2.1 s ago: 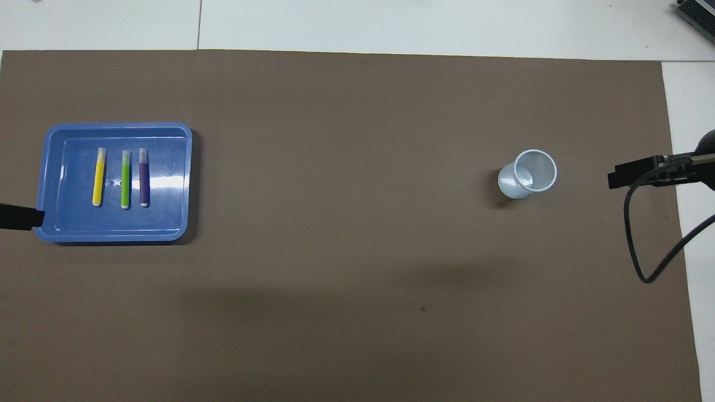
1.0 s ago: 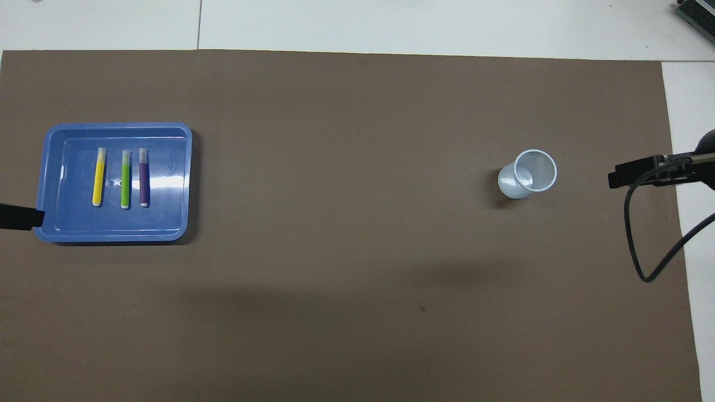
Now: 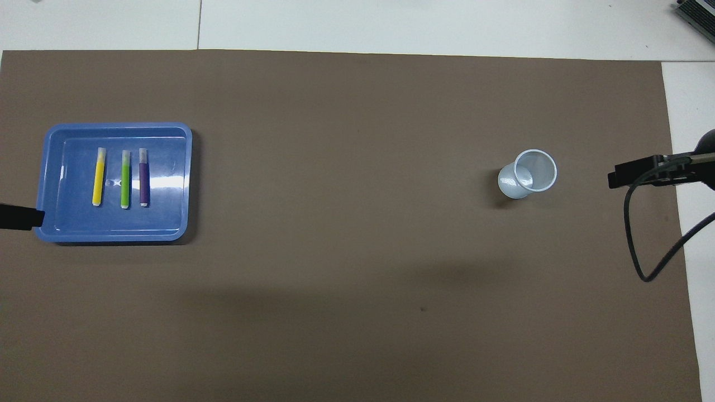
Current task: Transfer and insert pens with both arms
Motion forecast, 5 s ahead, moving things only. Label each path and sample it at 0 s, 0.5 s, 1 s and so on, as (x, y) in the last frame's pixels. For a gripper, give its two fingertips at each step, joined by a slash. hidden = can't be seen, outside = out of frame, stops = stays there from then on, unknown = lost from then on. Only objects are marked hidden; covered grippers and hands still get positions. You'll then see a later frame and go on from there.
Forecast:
robot's right gripper: (673, 177)/(614, 181) (673, 177)/(614, 180) (673, 176)/(613, 179) (670, 173)/(611, 177) (677, 175)/(618, 177) (681, 180)/(622, 182) (691, 182)/(630, 184) stops

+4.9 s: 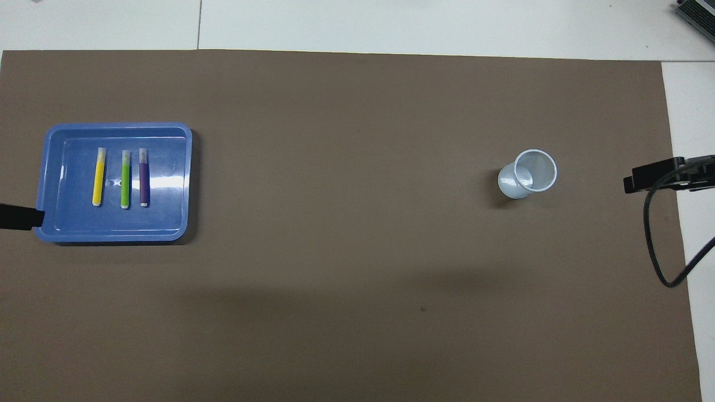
robot's left gripper: (33, 217)/outside (33, 216)/outside (53, 187)/outside (56, 186)/outside (63, 199)/(6, 194) (67, 177)/(15, 165) (63, 189)/(15, 180) (79, 189)/(33, 184) (92, 187)/(57, 187) (100, 186)/(78, 186) (108, 181)/(89, 182)
robot's right gripper: (691, 183)/(630, 185) (691, 184)/(630, 185) (691, 184)/(630, 186) (690, 184)/(629, 186) (682, 183)/(622, 186) (672, 181)/(611, 186) (648, 185)/(589, 191) (614, 188)/(558, 192) (573, 205)/(521, 201) (494, 211)/(445, 195) (441, 200)/(397, 177)

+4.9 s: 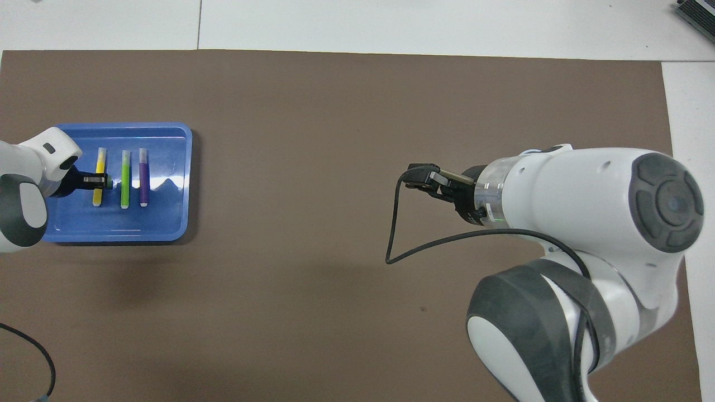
yellow pen: (99, 176) (99, 176) (99, 176) (99, 176) (100, 192) (97, 184) (98, 191) (149, 201) (199, 212) (240, 220) (262, 216)
robot's left gripper: (107, 183)/(89, 183) (105, 174)/(86, 175) (110, 170)/(91, 170) (107, 170)/(92, 170) (104, 182)/(97, 182) (98, 177)/(91, 179) (97, 183)/(90, 186) (143, 200)/(137, 206) (210, 212)/(206, 220) (250, 219)/(246, 228) (254, 209)/(251, 218)
robot's right gripper: (457, 204)/(411, 183) (409, 196)/(366, 168) (382, 189)/(339, 161) (368, 183)/(327, 151) (368, 172)/(325, 138) (354, 187)/(315, 147) (324, 209)/(294, 159) (300, 212)/(275, 160) (299, 213)/(276, 165) (286, 218)/(265, 173) (285, 226)/(262, 183)

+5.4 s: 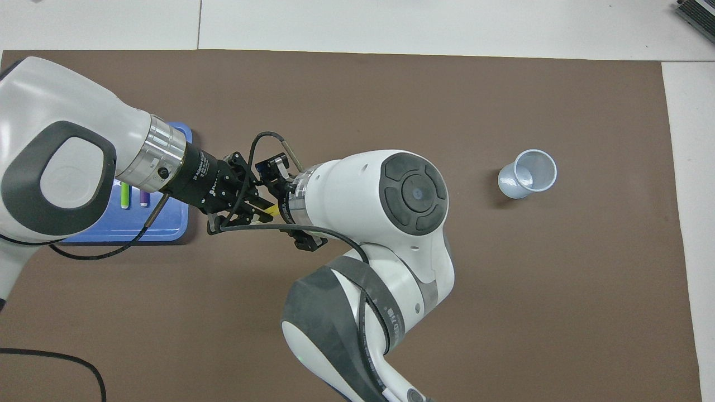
yellow pen: (277, 209) (279, 209) (281, 208) (293, 210) (328, 195) (412, 177) (545, 156) (567, 161) (558, 161) (541, 164) (522, 169)
robot's left gripper: (268, 208)/(267, 216) (270, 207)/(269, 215) (273, 205)/(271, 217) (245, 188)/(228, 237) (185, 200)/(151, 237) (125, 180)/(86, 190) (106, 179)/(65, 179) (102, 176)/(77, 177) (117, 179)/(93, 180) (120, 182)/(105, 183) (129, 179)/(113, 181)
robot's right gripper: (283, 225)/(262, 184) (281, 213)/(274, 201) (283, 211)/(278, 202) (292, 211)/(286, 202) (333, 194)/(325, 187) (418, 170)/(409, 165) (554, 145)/(545, 144) (574, 152)/(566, 151) (569, 148)/(561, 147) (547, 157)/(538, 155) (544, 160)/(523, 156)

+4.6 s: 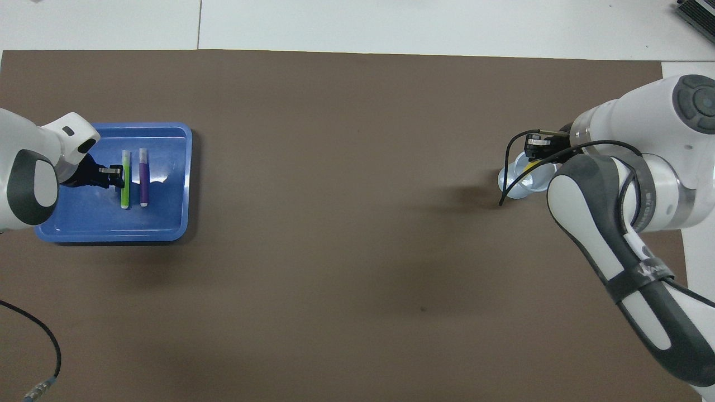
yellow pen: (532, 165) (519, 171) hidden hidden hidden hidden (518, 171) stops
green pen: (125, 179) (125, 179) (125, 179) (125, 179) (120, 188) (152, 194) (185, 201) (215, 212) (246, 217) (246, 216) (246, 211)
robot's left gripper: (120, 181)/(105, 182) (130, 178)/(114, 180) (127, 166)/(112, 168) (131, 161)/(116, 163) (125, 173)/(118, 174) (128, 168)/(121, 169) (186, 192)/(181, 198) (214, 207)/(210, 214) (247, 213)/(243, 220) (241, 209)/(238, 216) (240, 207)/(238, 214)
robot's right gripper: (539, 159)/(531, 157) (550, 161)/(519, 154) (513, 168)/(475, 154) (462, 176)/(427, 154) (400, 174)/(365, 151) (357, 170)/(332, 137) (319, 175)/(303, 137) (292, 189)/(275, 156) (269, 208)/(250, 180) (274, 220)/(252, 201) (279, 214)/(257, 198)

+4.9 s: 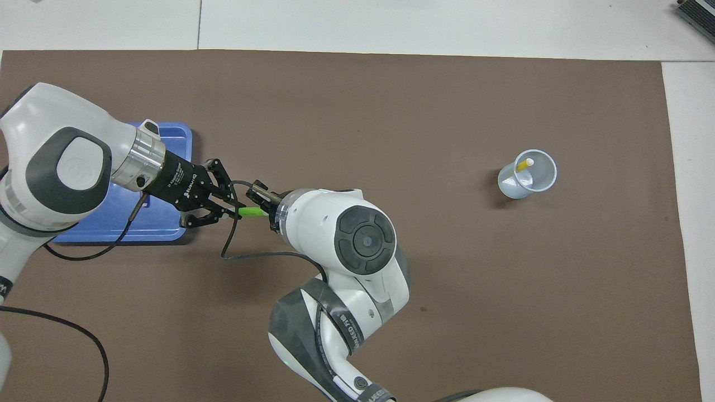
robot's left gripper: (240, 207)/(237, 214) (247, 208)/(244, 216) (246, 207)/(243, 215) (246, 207)/(243, 215) (244, 206)/(242, 214) (244, 205)/(241, 212) (243, 204)/(241, 212) (243, 204)/(240, 211) (241, 203)/(238, 210) (242, 201)/(238, 213) (238, 193)/(218, 233)
robot's right gripper: (280, 215)/(256, 198) (271, 209)/(256, 198) (267, 205)/(262, 201) (268, 204)/(263, 201) (268, 198)/(264, 195) (273, 204)/(247, 182) (270, 205)/(249, 188) (267, 206)/(251, 192) (263, 204)/(256, 198) stops

